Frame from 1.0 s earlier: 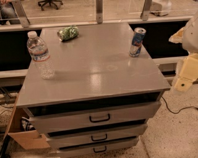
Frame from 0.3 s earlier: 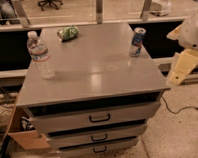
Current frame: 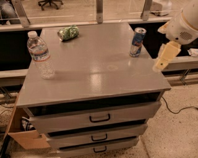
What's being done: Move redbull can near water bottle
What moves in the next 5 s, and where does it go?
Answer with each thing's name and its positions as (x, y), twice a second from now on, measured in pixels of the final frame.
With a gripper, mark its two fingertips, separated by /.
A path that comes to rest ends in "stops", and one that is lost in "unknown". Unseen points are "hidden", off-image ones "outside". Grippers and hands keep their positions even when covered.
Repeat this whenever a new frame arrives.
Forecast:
Red Bull can: (137, 43) (137, 43) (137, 43) (137, 43) (137, 42) (137, 41) (140, 38) (144, 31) (142, 31) (125, 31) (105, 32)
robot gripper: (156, 70)/(158, 31) (146, 63)/(150, 29) (145, 55)/(148, 26) (137, 55)/(141, 29) (130, 54)/(136, 32) (127, 49)/(133, 34) (130, 41)/(133, 35) (134, 33)/(137, 26) (133, 33)/(135, 26) (116, 33)/(118, 26) (95, 35)/(97, 27)

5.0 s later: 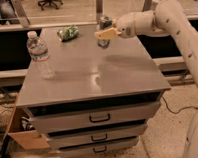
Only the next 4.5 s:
Red Bull can: (105, 32) (93, 38) (83, 42) (73, 44) (66, 47) (62, 51) (59, 54) (57, 57) stops
robot gripper: (95, 35)/(97, 27) (84, 41)/(86, 33) (73, 45)/(75, 37) (64, 47)/(65, 39) (57, 51)/(59, 43) (53, 55)/(54, 47) (50, 59)/(51, 50) (51, 63)/(50, 50) (58, 68)/(53, 41) (75, 59)/(70, 31)

